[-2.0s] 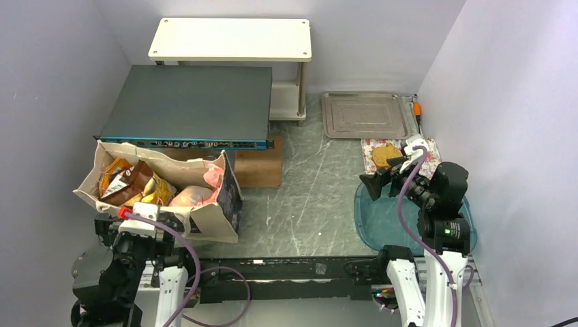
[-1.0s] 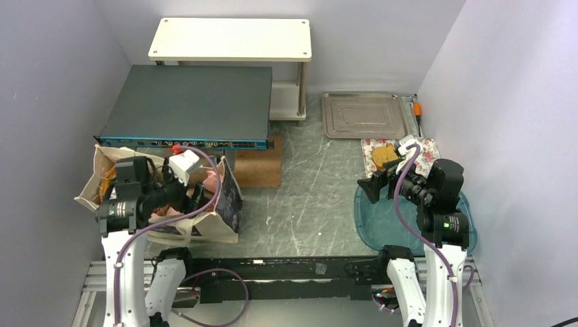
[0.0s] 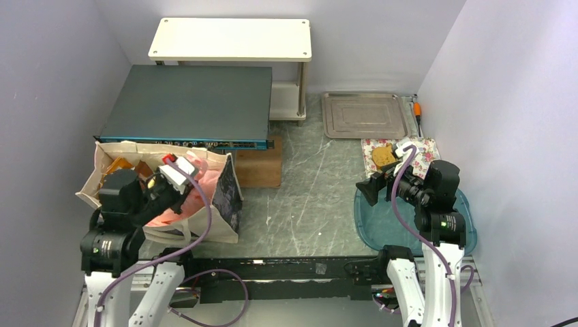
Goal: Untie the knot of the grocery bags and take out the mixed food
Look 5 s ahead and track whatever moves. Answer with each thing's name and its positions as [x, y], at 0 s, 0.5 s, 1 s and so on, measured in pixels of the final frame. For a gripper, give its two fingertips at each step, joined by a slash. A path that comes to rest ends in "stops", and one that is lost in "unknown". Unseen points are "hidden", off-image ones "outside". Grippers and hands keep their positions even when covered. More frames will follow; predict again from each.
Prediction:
pink plastic grocery bag: [185, 190] [181, 177] [198, 156] [262, 144] [287, 181] [295, 204] [304, 209] stops
robot's left gripper: [198, 180]/[198, 180] [179, 160]/[179, 160] [191, 132]/[191, 132] [265, 126]/[265, 126] [315, 179]/[315, 179] [332, 200]/[332, 200] [317, 179]/[320, 208] [297, 168]/[293, 204] [279, 206]/[266, 237] [289, 216]/[277, 244] [288, 211]/[279, 239]
robot's right gripper: [357, 182]/[380, 168] [356, 181]/[377, 167] [354, 176]/[375, 163] [354, 174]/[374, 162] [355, 173]/[377, 161] [357, 172]/[379, 160] [357, 171]/[378, 160] [357, 178]/[377, 162] [341, 188]/[353, 168] [310, 187]/[317, 165] [300, 196]/[304, 186]

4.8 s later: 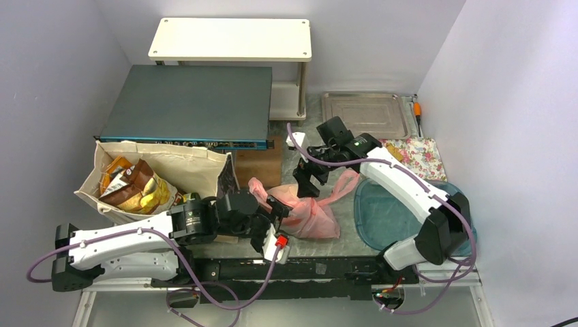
pink plastic grocery bag: [303, 210] [306, 201] [310, 200] [317, 198] [314, 199] [300, 207] [300, 208] [303, 206] [303, 206] [300, 208] [298, 207]
robot's left gripper: [292, 210]/[283, 238] [289, 212]/[283, 237] [302, 191]/[306, 213] [311, 186]/[317, 200] [308, 203]/[308, 203] [278, 228]/[278, 228] [294, 209]/[294, 209] [291, 204]/[291, 204] [290, 196]/[290, 208] [301, 209]/[301, 219] [299, 207]/[299, 211]
robot's right gripper: [298, 195]/[304, 176] [302, 194]/[302, 194] [309, 179]/[309, 179] [313, 178]/[313, 178] [321, 176]/[321, 176] [325, 168]/[332, 168] [303, 203]/[314, 192] [311, 197]/[311, 197] [320, 191]/[320, 191] [316, 196]/[318, 195] [304, 206]/[315, 200]

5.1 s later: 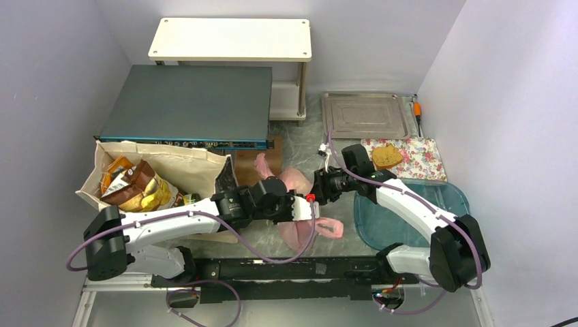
pink plastic grocery bag: [297, 207] [301, 205] [303, 201] [305, 198] [308, 198] [309, 200] [309, 201] [310, 201] [311, 201] [311, 203] [311, 206]
robot's left gripper: [298, 206]/[299, 211] [292, 195]/[296, 216] [299, 204]/[299, 204] [291, 213]/[291, 213] [283, 214]/[283, 214] [300, 197]/[298, 219] [299, 202]/[300, 210] [278, 202]/[278, 202] [286, 204]/[286, 204] stops
robot's right gripper: [305, 203]/[311, 199] [307, 196]/[307, 196] [315, 193]/[316, 192] [329, 187]/[329, 187] [341, 187]/[341, 187] [333, 187]/[333, 187] [333, 185]/[333, 185] [341, 182]/[341, 182] [328, 183]/[340, 169] [303, 194]/[310, 173] [317, 191]/[317, 190]

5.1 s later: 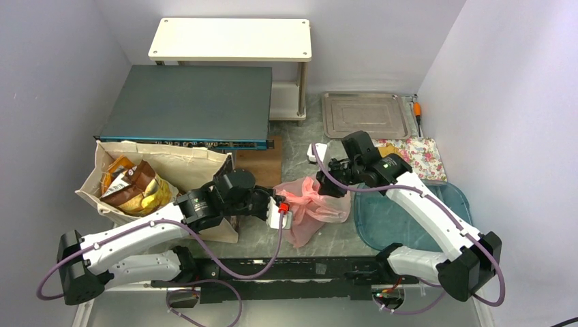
pink plastic grocery bag: [311, 207] [309, 203] [305, 196] [301, 189] [301, 187] [304, 184] [307, 184] [309, 184] [311, 186] stops
robot's left gripper: [285, 199]/[285, 199] [284, 198]/[284, 198] [268, 189]/[268, 189] [255, 209]/[255, 209] [286, 162]/[282, 192] [288, 179]/[284, 206] [272, 210]/[272, 211] [266, 206]/[258, 225] [287, 180]/[284, 210] [284, 188]/[282, 217] [277, 210]/[266, 236]
robot's right gripper: [319, 193]/[320, 188] [309, 203]/[313, 184] [328, 180]/[328, 180] [342, 166]/[342, 166] [333, 165]/[333, 165] [332, 157]/[332, 157] [338, 150]/[338, 150] [342, 150]/[343, 149] [326, 159]/[341, 145] [317, 162]/[328, 151] [330, 140]/[330, 140]

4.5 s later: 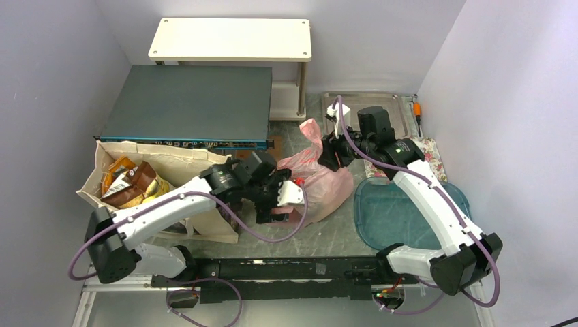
pink plastic grocery bag: [312, 183] [314, 188] [316, 193] [315, 198] [313, 200] [310, 200] [310, 197] [314, 191] [310, 198] [311, 202] [315, 201]
robot's left gripper: [282, 191]/[280, 220] [275, 210]/[264, 236] [272, 174]/[271, 210] [292, 165]/[295, 197] [285, 149]/[287, 187] [321, 162]/[326, 193] [318, 156]/[318, 156] [322, 147]/[322, 147] [283, 134]/[288, 168] [269, 201]/[251, 232] [270, 218]/[268, 221]
robot's right gripper: [319, 161]/[328, 152] [330, 137]/[330, 137] [333, 163]/[333, 163] [337, 173]/[337, 173] [335, 170]/[341, 163] [336, 176]/[348, 163] [354, 184]/[354, 184] [358, 179]/[358, 179] [343, 180]/[361, 155] [316, 196]/[316, 164] [297, 222]/[292, 190]

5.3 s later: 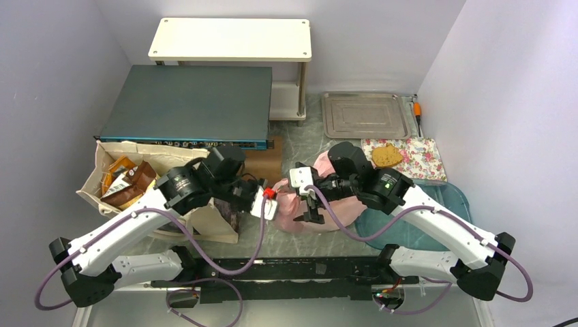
pink plastic grocery bag: [318, 200] [316, 195] [314, 194] [316, 195] [317, 196] [307, 201] [310, 201] [310, 200] [310, 198] [308, 196] [307, 194]
robot's left gripper: [278, 205]/[278, 205] [273, 178]/[273, 180] [264, 177]/[264, 178] [267, 176]/[266, 178] [266, 161]/[266, 161] [258, 223]/[248, 234] [278, 171]/[270, 208] [292, 176]/[290, 205] [283, 178]/[283, 178] [287, 180]/[287, 180] [285, 174]/[285, 174]
robot's right gripper: [293, 219]/[289, 187] [300, 199]/[300, 199] [309, 214]/[309, 183] [320, 178]/[333, 146] [338, 144]/[338, 144] [327, 178]/[327, 178] [334, 171]/[335, 171] [338, 167]/[338, 167] [346, 166]/[350, 161] [335, 168]/[345, 141] [313, 198]/[313, 195]

